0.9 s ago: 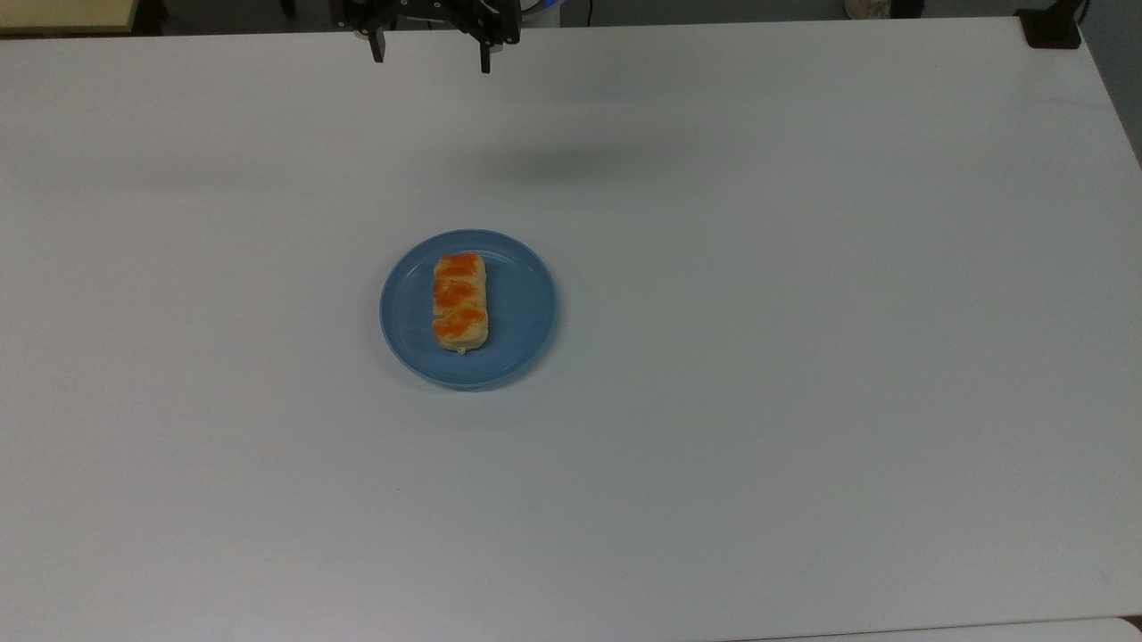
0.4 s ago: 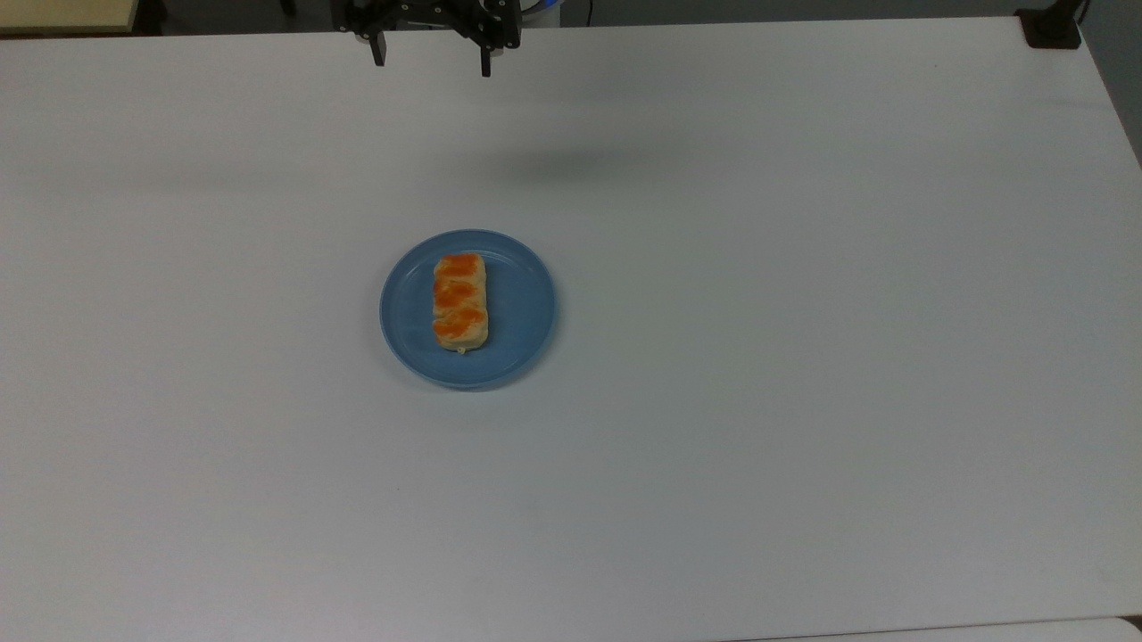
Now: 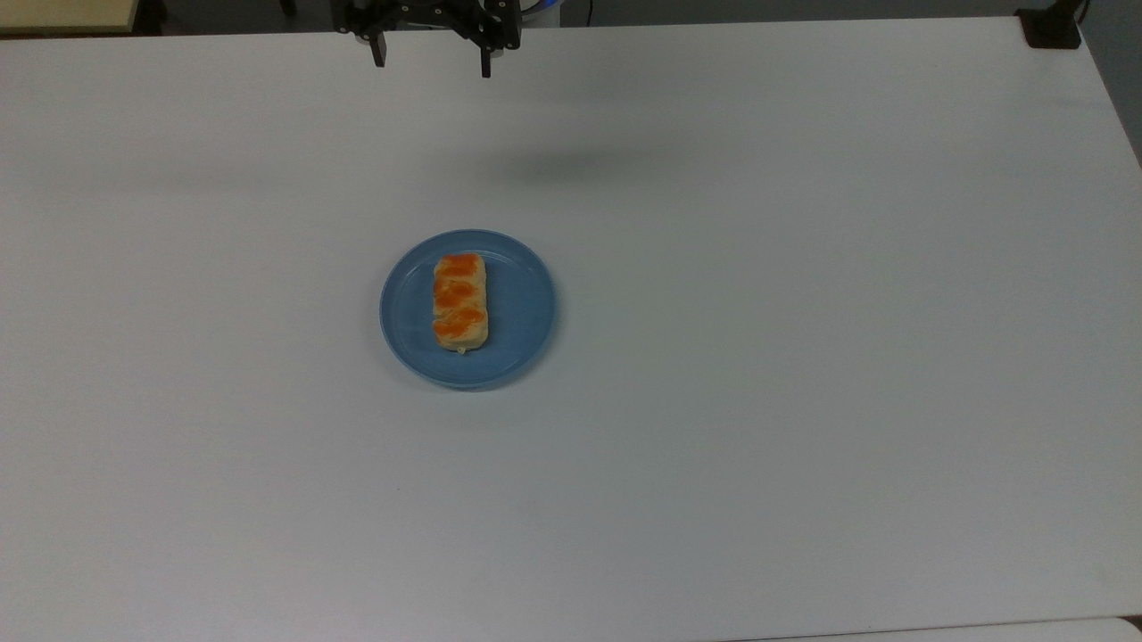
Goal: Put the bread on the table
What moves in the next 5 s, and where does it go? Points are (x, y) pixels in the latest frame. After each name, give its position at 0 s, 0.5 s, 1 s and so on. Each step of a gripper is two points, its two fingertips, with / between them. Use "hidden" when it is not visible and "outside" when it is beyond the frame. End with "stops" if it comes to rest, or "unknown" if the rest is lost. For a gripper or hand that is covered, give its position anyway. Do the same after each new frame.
toasted bread: (460, 301) (460, 301) (460, 301) (460, 307) (455, 311) (459, 275) (606, 240) (693, 247) (665, 275) stops
black robot gripper: (380, 66)/(485, 77) (347, 78)/(452, 88) (367, 216)/(462, 225) (402, 288)/(484, 295) (426, 301)/(478, 305) (441, 261)/(475, 264) (586, 228)/(622, 231) (674, 240)/(712, 242) (645, 268)/(689, 270) (606, 222)/(693, 225) (500, 100)/(603, 112)

